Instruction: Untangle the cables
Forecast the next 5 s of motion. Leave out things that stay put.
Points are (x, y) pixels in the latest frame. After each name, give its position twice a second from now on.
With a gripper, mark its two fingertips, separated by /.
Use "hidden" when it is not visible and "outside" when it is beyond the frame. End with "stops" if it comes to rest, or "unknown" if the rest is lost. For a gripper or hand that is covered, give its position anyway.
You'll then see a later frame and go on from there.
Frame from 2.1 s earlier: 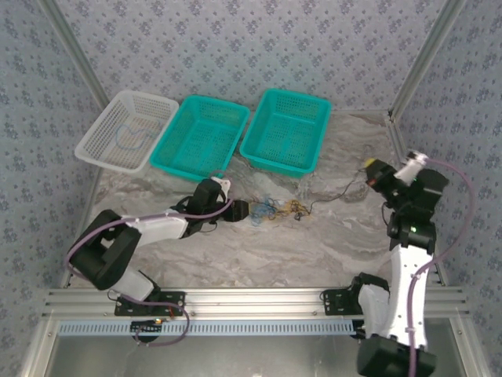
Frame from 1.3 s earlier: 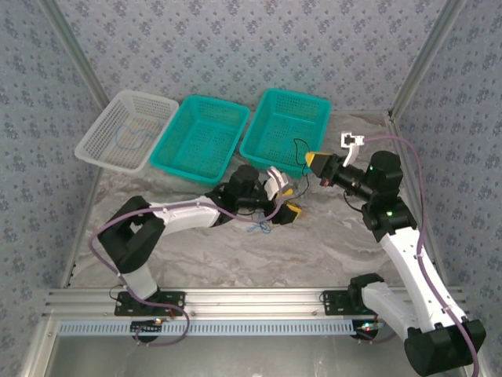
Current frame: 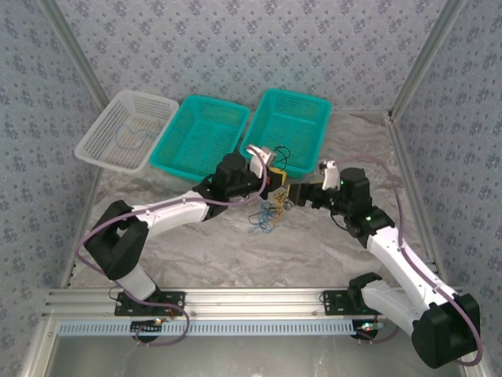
black cable: (281, 165) (279, 163) (277, 161) (267, 152) (243, 148) (203, 153) (201, 158) (211, 159) stops
robot's left gripper: (285, 175)/(285, 175) (284, 173)/(284, 173) (284, 172)/(284, 172) (277, 160)/(277, 160) (251, 150)/(251, 150) (204, 141)/(204, 141) (201, 141)/(212, 141) (193, 148)/(218, 148) (205, 154)/(230, 155) (198, 164)/(222, 161) (202, 176)/(225, 171)
robot's right gripper: (288, 187)/(307, 185) (283, 192)/(298, 187) (281, 183)/(291, 180) (281, 190)/(290, 188) (281, 191)/(302, 190) (284, 185)/(311, 186) (285, 186)/(313, 187) (289, 185)/(316, 188) (290, 192)/(314, 199) (276, 207)/(298, 212) (270, 211)/(281, 213)

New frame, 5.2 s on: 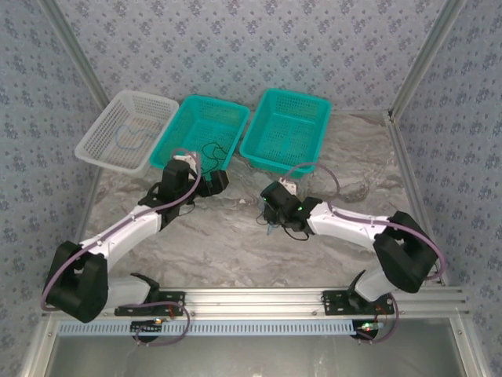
blue cable: (269, 210) (269, 210) (267, 203) (271, 206) (273, 200) (274, 195) (278, 190) (293, 187) (299, 173) (300, 160) (291, 155)
blue cable: (271, 220) (271, 220) (267, 209) (271, 212) (270, 214) (269, 216) (268, 218) (264, 219) stops
robot's left gripper: (202, 181)/(225, 176) (203, 182)/(225, 179) (232, 186)/(250, 200) (253, 182)/(267, 198) (264, 182)/(274, 195) (268, 191)/(278, 201) (263, 207)/(272, 212) (261, 206)/(270, 210) (260, 207)/(271, 211) (244, 197)/(264, 202) (222, 178)/(243, 180)
robot's right gripper: (270, 211)/(278, 212) (274, 213)/(275, 213) (273, 193)/(273, 193) (269, 193)/(270, 193) (268, 191)/(268, 191) (273, 185)/(274, 184) (279, 177)/(279, 177) (292, 160)/(292, 159) (309, 138)/(310, 137) (302, 135)/(303, 135) (291, 131)/(292, 131)

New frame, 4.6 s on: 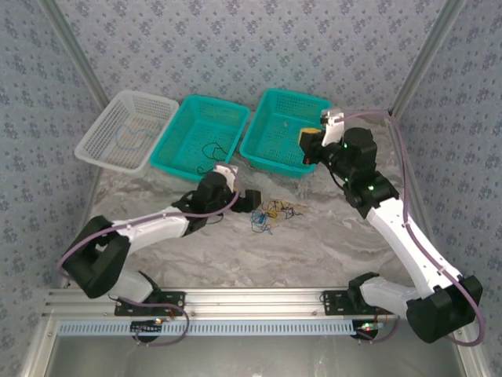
blue cable: (300, 158) (289, 155) (275, 159) (260, 158) (195, 150) (175, 143) (155, 137) (139, 131) stops
robot's left gripper: (237, 191)/(259, 194) (229, 175)/(248, 180) (269, 160)/(278, 174) (269, 159)/(269, 159) (196, 130)/(196, 130) (139, 119)/(139, 119) (129, 110)/(129, 110) (114, 111)/(137, 107) (135, 134)/(162, 127) (190, 149)/(216, 147) (217, 180)/(240, 178)
robot's right gripper: (301, 132)/(302, 132) (289, 132)/(290, 132) (274, 137)/(274, 137) (271, 137)/(282, 137) (291, 144)/(318, 148) (320, 155)/(346, 166) (325, 158)/(352, 170) (327, 162)/(355, 173) (316, 164)/(343, 173) (295, 171)/(323, 177) (285, 183)/(312, 189)

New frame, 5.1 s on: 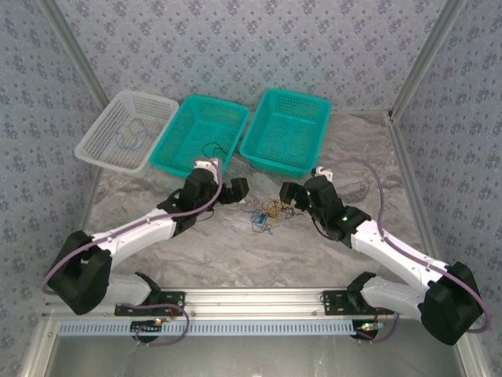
black cable: (274, 215) (274, 215) (274, 215) (274, 215) (273, 214) (272, 210) (272, 207) (273, 204) (274, 202) (275, 201) (270, 197)
blue cable: (260, 220) (260, 220) (260, 220) (260, 220) (261, 219) (261, 217) (261, 215) (262, 213) (264, 212) (264, 210) (258, 204)
yellow cable: (282, 211) (282, 211) (282, 211) (282, 211) (281, 211) (279, 211) (277, 210) (279, 208) (280, 208) (279, 206) (275, 204)
robot's left gripper: (221, 184)/(244, 182) (237, 204)/(259, 202) (248, 205)/(260, 213) (254, 206)/(260, 215) (258, 209)/(260, 213) (261, 210)/(261, 210) (267, 196)/(267, 196) (267, 192)/(267, 192) (269, 190)/(269, 190) (269, 189)/(269, 189) (256, 183)/(256, 183)
robot's right gripper: (286, 187)/(313, 193) (283, 193)/(309, 200) (285, 197)/(310, 205) (287, 196)/(312, 203) (287, 197)/(312, 204) (282, 199)/(307, 205) (279, 198)/(304, 205) (277, 195)/(296, 201) (279, 191)/(293, 198) (281, 195)/(290, 201) (291, 201)/(293, 201)

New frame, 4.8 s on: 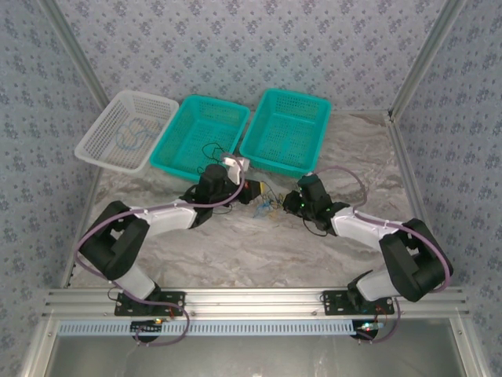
black cable: (274, 200) (264, 194) (260, 192) (258, 191) (253, 186) (248, 181) (239, 176) (227, 172) (219, 168) (220, 163) (220, 158)
blue cable: (262, 208) (251, 199) (250, 200) (251, 200) (252, 195) (254, 190) (255, 186) (259, 189) (263, 192) (260, 190) (257, 189)
yellow cable: (278, 205) (271, 203) (267, 202) (265, 200) hidden hidden hidden (281, 197) (284, 197) (282, 198) (279, 198)
robot's left gripper: (263, 185)/(263, 185) (242, 171)/(242, 171) (241, 173)/(241, 173) (242, 174)/(242, 174) (248, 173)/(248, 173) (236, 166)/(236, 166) (207, 157)/(207, 157) (185, 153)/(185, 153) (153, 140)/(153, 140) (194, 142)/(194, 142) (198, 139)/(198, 139)
robot's right gripper: (286, 201)/(288, 202) (304, 209)/(306, 210) (276, 201)/(301, 199) (250, 205)/(271, 190) (241, 187)/(261, 176) (257, 186)/(263, 183) (268, 194)/(272, 192) (281, 197)/(286, 196) (291, 200)/(298, 199) (264, 204)/(284, 195) (250, 199)/(273, 189)

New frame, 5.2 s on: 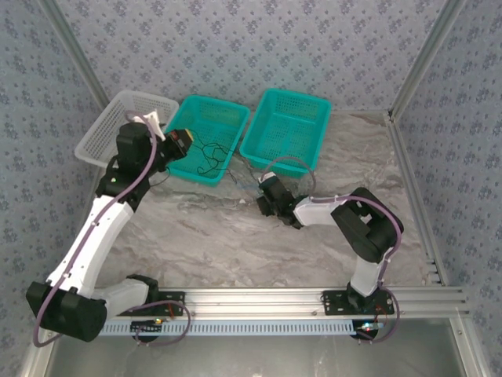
black cable: (220, 156) (209, 151) (198, 146) (193, 143) (194, 141) (194, 139) (196, 141) (198, 144) stops
blue cable: (256, 188) (266, 195) (276, 201) (281, 203) stops
yellow cable: (278, 199) (288, 200) (297, 202) (301, 202) stops
robot's left gripper: (189, 134)/(189, 134) (144, 118)/(144, 118) (146, 107)/(146, 107) (160, 90)/(160, 90) (169, 68)/(169, 68) (183, 86)/(184, 86) (174, 112)/(199, 106) (187, 114)/(212, 110) (212, 145)/(235, 142) (206, 161)/(228, 155) (205, 160)/(227, 154)
robot's right gripper: (264, 200)/(275, 195) (296, 201)/(298, 201) (283, 197)/(303, 194) (297, 180)/(326, 181) (303, 185)/(332, 188) (304, 185)/(333, 188) (306, 185)/(335, 190) (312, 185)/(338, 193) (307, 192)/(328, 197) (303, 194)/(319, 198) (307, 193)/(311, 193)

